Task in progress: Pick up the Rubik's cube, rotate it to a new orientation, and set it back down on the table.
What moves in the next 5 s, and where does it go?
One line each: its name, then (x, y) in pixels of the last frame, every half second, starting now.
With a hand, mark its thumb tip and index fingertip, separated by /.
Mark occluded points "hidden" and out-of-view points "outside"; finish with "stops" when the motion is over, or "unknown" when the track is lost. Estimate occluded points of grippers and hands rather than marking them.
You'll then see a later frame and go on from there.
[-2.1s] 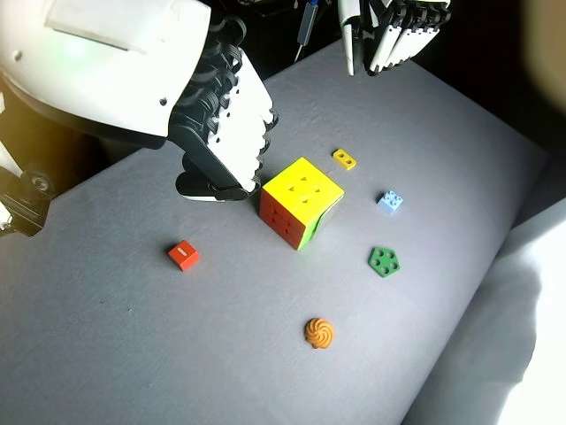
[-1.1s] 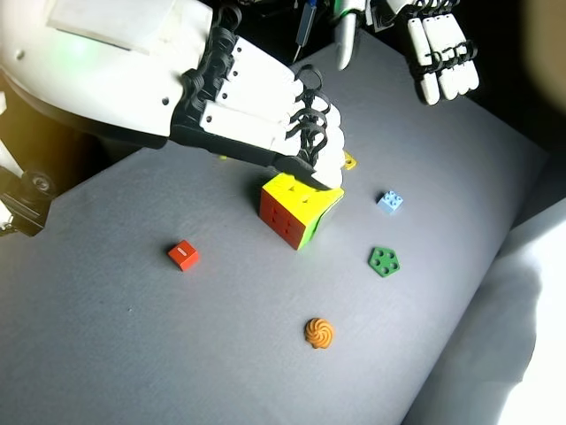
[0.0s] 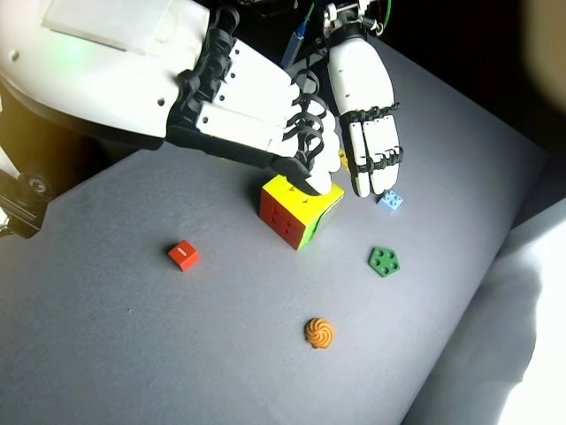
Rubik's cube: (300, 203) (300, 203) (300, 203) (300, 203) (300, 203) (299, 204) (298, 206) (299, 206) (303, 203) (306, 201) (313, 191)
left robot hand: (215, 120)/(331, 120) (214, 118)/(330, 121) (213, 117)/(329, 122) (212, 117)/(329, 122) (212, 117)/(328, 123) (212, 117)/(328, 123) (212, 117)/(328, 123) (211, 127)/(319, 132) (210, 144)/(303, 147) (208, 160)/(288, 162) (206, 164)/(284, 166)
right robot hand: (299, 124)/(362, 194) (293, 136)/(354, 205) (287, 148)/(347, 215) (283, 157)/(344, 224) (281, 164)/(343, 232) (279, 170)/(343, 239) (278, 175)/(341, 244) (280, 174)/(340, 242) (285, 168)/(340, 235) (289, 162)/(340, 227) (294, 153)/(346, 219)

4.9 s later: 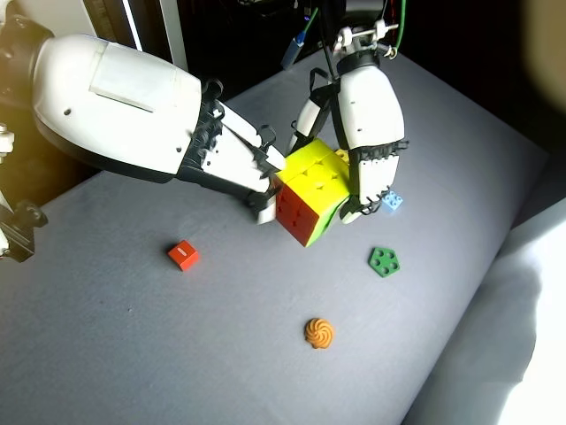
Rubik's cube: (312, 192) (318, 189) (324, 187) (322, 187) (324, 187) (325, 187) (325, 186) (326, 186) (327, 185) (332, 185) (335, 185)
left robot hand: (208, 161)/(283, 166) (199, 177)/(287, 167) (205, 186)/(286, 167) (214, 193)/(291, 170) (223, 188)/(314, 151) (229, 189)/(310, 156) (225, 193)/(302, 161) (220, 197)/(293, 166) (219, 201)/(288, 171) (228, 203)/(293, 174) (235, 205)/(299, 175)
right robot hand: (293, 154)/(344, 220) (299, 150)/(356, 217) (303, 148)/(362, 215) (302, 148)/(360, 215) (305, 146)/(362, 215) (305, 147)/(362, 215) (305, 150)/(363, 215) (305, 152)/(364, 216) (306, 154)/(366, 216) (310, 155)/(371, 215) (313, 155)/(375, 215)

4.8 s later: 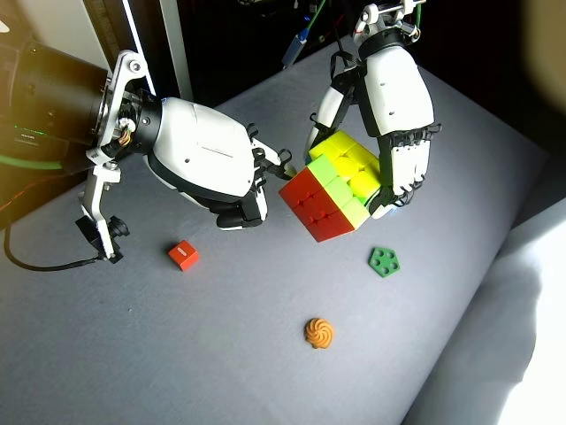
Rubik's cube: (333, 185) (338, 186) (341, 187) (345, 188) (348, 188) (347, 188) (346, 187) (345, 188) (343, 187) (341, 187) (334, 187)
left robot hand: (233, 204)/(296, 175) (240, 207)/(304, 175) (249, 208)/(308, 177) (255, 211)/(312, 180) (259, 214)/(315, 183) (254, 211)/(313, 180) (245, 218)/(306, 191) (239, 230)/(300, 210) (242, 225)/(306, 204) (246, 220)/(312, 197) (245, 207)/(319, 181)
right robot hand: (311, 155)/(373, 215) (315, 156)/(379, 215) (317, 155)/(382, 215) (320, 155)/(388, 215) (322, 156)/(391, 216) (321, 155)/(391, 216) (321, 153)/(389, 215) (320, 152)/(386, 214) (318, 151)/(383, 215) (316, 151)/(380, 215) (312, 149)/(371, 216)

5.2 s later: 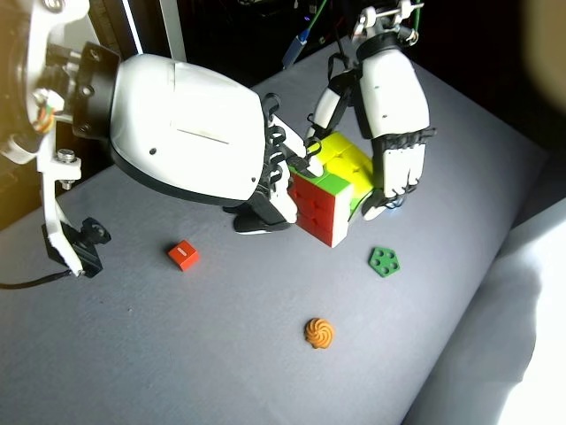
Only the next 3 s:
Rubik's cube: (330, 188) (314, 191) (308, 200) stops
left robot hand: (243, 199)/(321, 172) (248, 191)/(313, 167) (251, 190)/(303, 170) (251, 190)/(304, 169) (252, 190)/(304, 169) (255, 190)/(301, 169) (258, 190)/(299, 168)
right robot hand: (310, 148)/(365, 217) (300, 152)/(341, 219) (296, 158)/(349, 230) (286, 142)/(357, 229) (287, 117)/(357, 201) (305, 76)/(345, 131) (324, 35)/(333, 62)

